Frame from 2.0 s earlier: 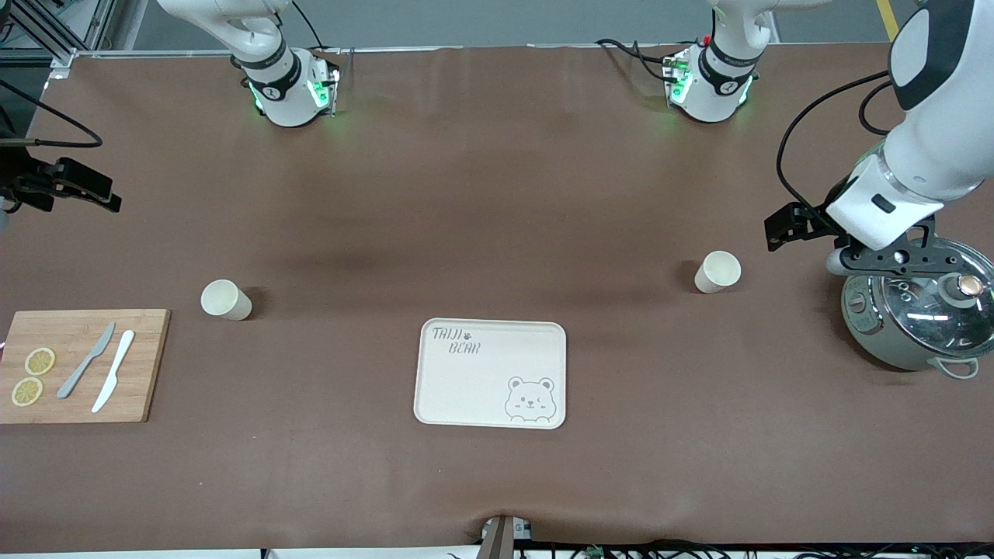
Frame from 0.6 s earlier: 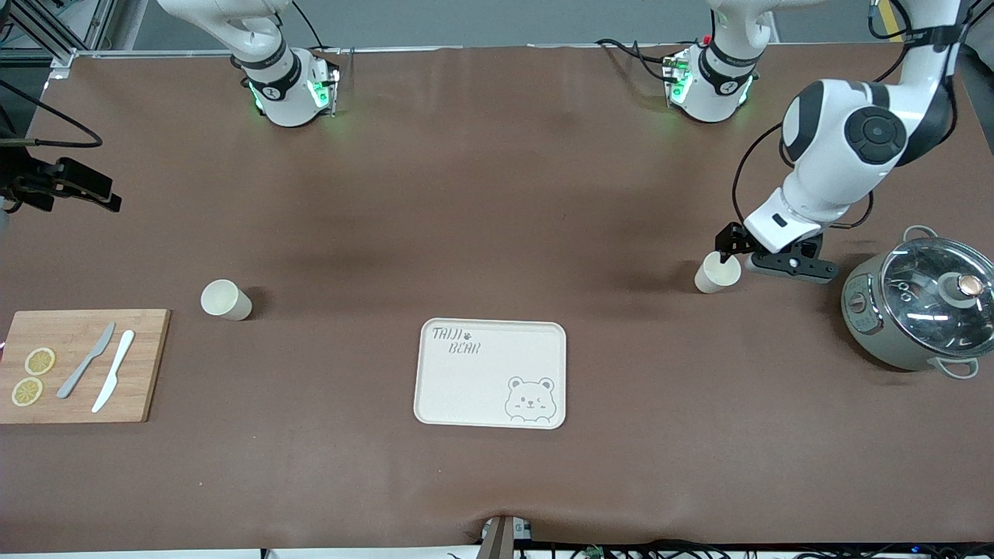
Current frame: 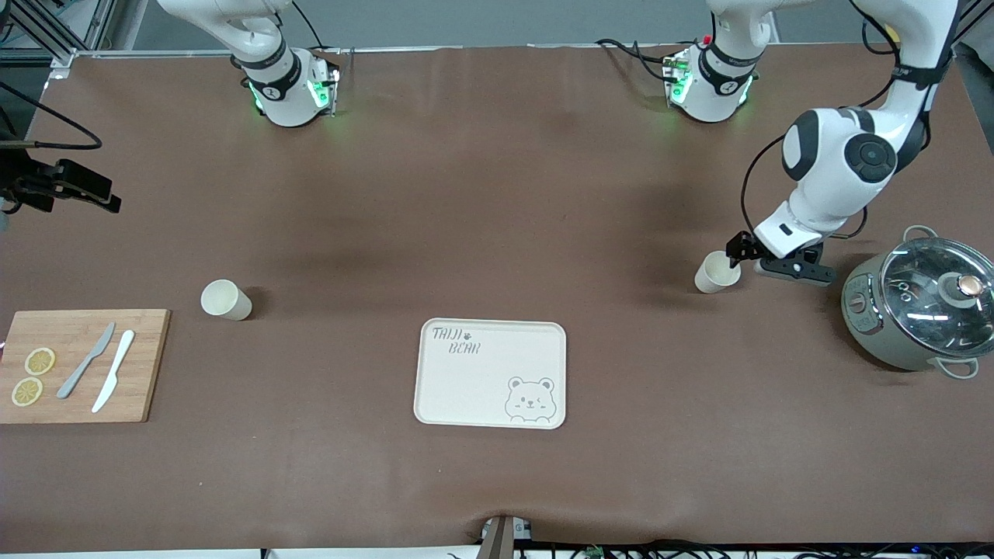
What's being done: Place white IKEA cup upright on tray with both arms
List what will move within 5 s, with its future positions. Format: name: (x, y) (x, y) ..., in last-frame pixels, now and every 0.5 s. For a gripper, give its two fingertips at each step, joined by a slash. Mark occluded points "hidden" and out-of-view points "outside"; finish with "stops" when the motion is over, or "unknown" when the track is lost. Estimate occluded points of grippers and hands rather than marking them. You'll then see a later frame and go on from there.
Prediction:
white cup: (718, 272) (718, 272) (718, 272) (718, 272) (714, 274) (706, 280) (697, 286) (675, 294) (636, 305) (598, 316) (565, 331)
robot's left gripper: (733, 265)/(777, 273) (721, 272)/(762, 280) (719, 272)/(760, 280) (719, 273)/(752, 279) (730, 277)/(734, 278) (731, 281)/(732, 282) (723, 293)/(725, 293) (695, 300)/(697, 300) (659, 312)/(661, 313) (613, 321)/(615, 321) (577, 336)/(579, 336)
robot's right gripper: (56, 207)/(118, 207) (56, 207)/(118, 208) (58, 209)/(120, 210) (68, 216)/(128, 217) (69, 220)/(128, 221) (78, 233)/(135, 236) (90, 240)/(145, 243) (111, 255)/(163, 259) (134, 274)/(182, 278) (138, 280)/(184, 286) (155, 288)/(198, 294)

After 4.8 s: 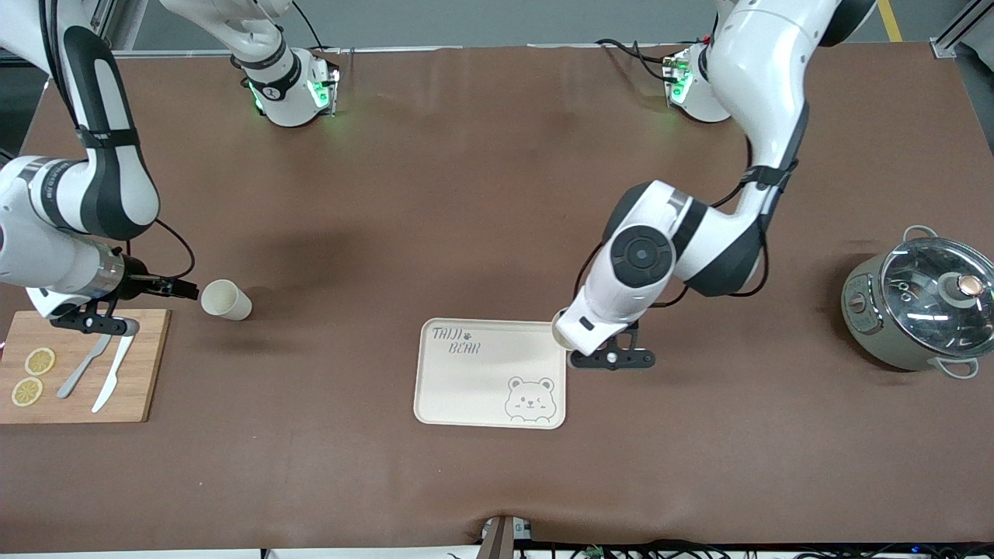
white cup: (572, 328) (551, 339) (532, 351) (524, 357) stops
white cup: (225, 300) (225, 300) (225, 300) (227, 298) (228, 296) (224, 293) (222, 291) (264, 299) (304, 307) (336, 317) (365, 336)
robot's left gripper: (589, 332)/(591, 332) (561, 347)/(563, 347) (546, 357)/(548, 357) (540, 363)/(542, 363) (532, 364)/(534, 364) (533, 365)/(535, 364) (521, 366)/(546, 366) (514, 364)/(557, 364) (530, 365)/(574, 363) (588, 372)/(637, 374) (677, 369)/(733, 374)
robot's right gripper: (151, 289)/(194, 294) (165, 290)/(207, 296) (177, 288)/(217, 294) (196, 291)/(219, 294) (208, 294)/(212, 294) (210, 292)/(211, 292) (202, 288)/(203, 288) (238, 294)/(239, 294) (289, 299)/(290, 300) (326, 307)/(327, 308) (357, 323)/(358, 324)

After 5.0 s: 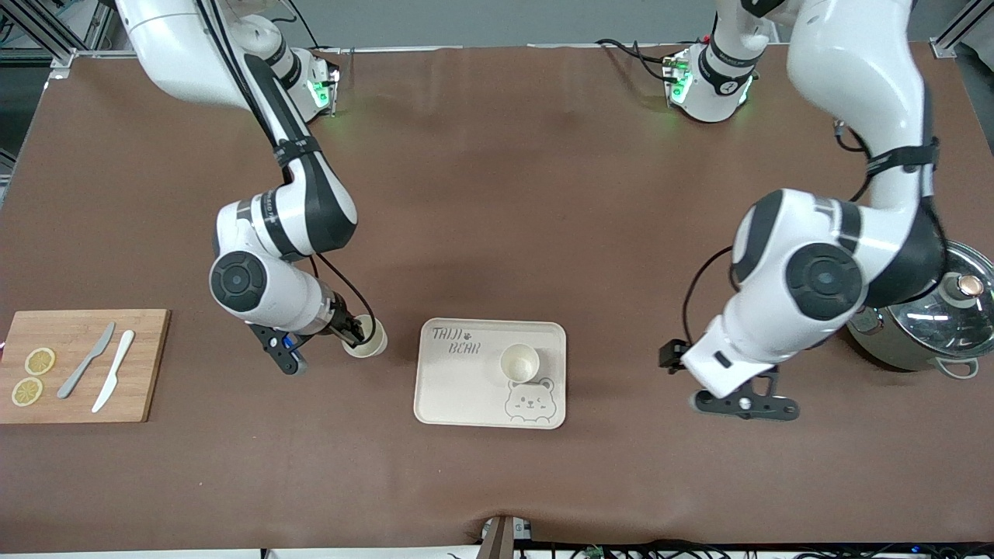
white cup: (363, 335) (402, 345) (429, 348) (441, 347) stops
robot's left gripper: (673, 369)/(729, 375) (755, 356)/(813, 364) (780, 316)/(838, 323) (805, 276)/(866, 281) (806, 250)/(867, 256) (797, 244)/(859, 251) (788, 230)/(848, 236) (794, 229)/(855, 235) (795, 232)/(855, 238) stops
robot's right gripper: (356, 323)/(357, 324) (400, 334)/(401, 335) (424, 336)/(425, 337) (437, 333)/(438, 334) (430, 328)/(441, 345) (422, 310)/(445, 346) (384, 303)/(408, 343) (300, 288)/(333, 326) (202, 283)/(248, 306) (158, 282)/(206, 299) (121, 254)/(174, 264)

